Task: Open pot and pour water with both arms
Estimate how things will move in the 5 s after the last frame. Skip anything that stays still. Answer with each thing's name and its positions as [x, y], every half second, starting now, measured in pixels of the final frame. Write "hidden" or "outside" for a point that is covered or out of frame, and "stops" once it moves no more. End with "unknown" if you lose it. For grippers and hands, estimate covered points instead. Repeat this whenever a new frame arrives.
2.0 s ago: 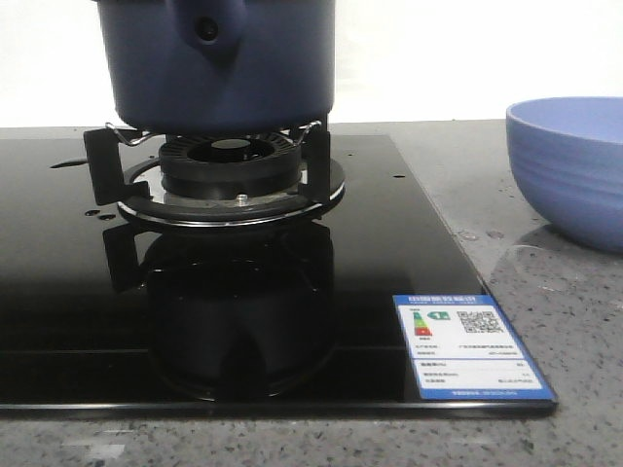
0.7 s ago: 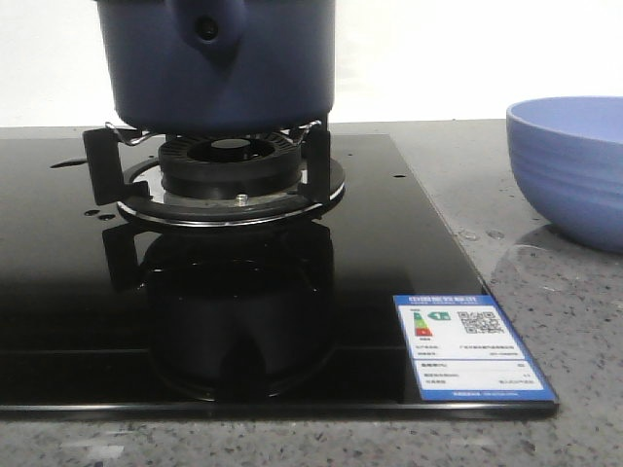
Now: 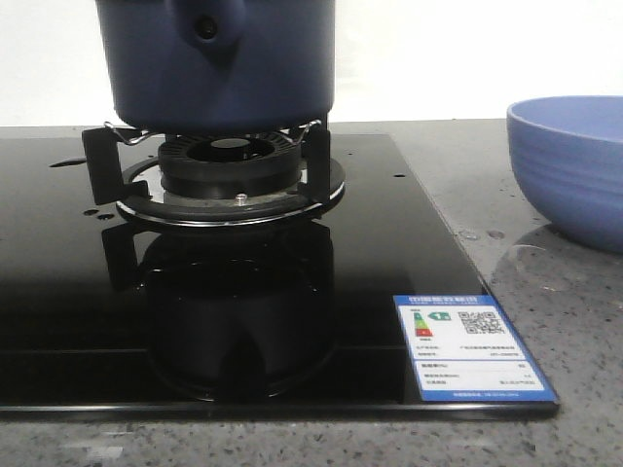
light blue bowl: [580, 170] [580, 170] [580, 170] [580, 170] [580, 170] [580, 170] [580, 170] [580, 170] [576, 132] [571, 83] [568, 54]

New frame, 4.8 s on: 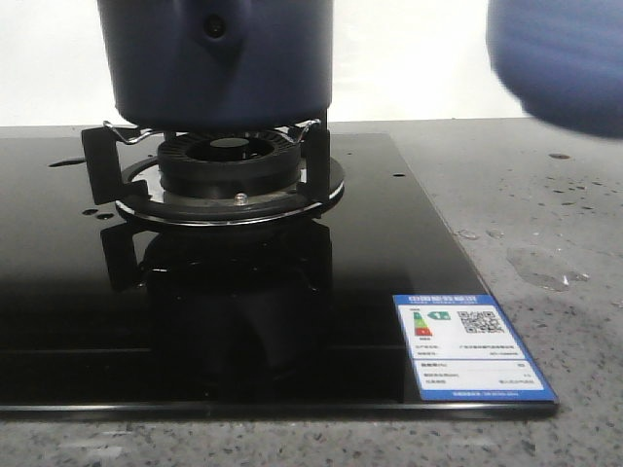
light blue bowl: [568, 54] hidden hidden hidden hidden hidden hidden hidden hidden hidden [597, 161]

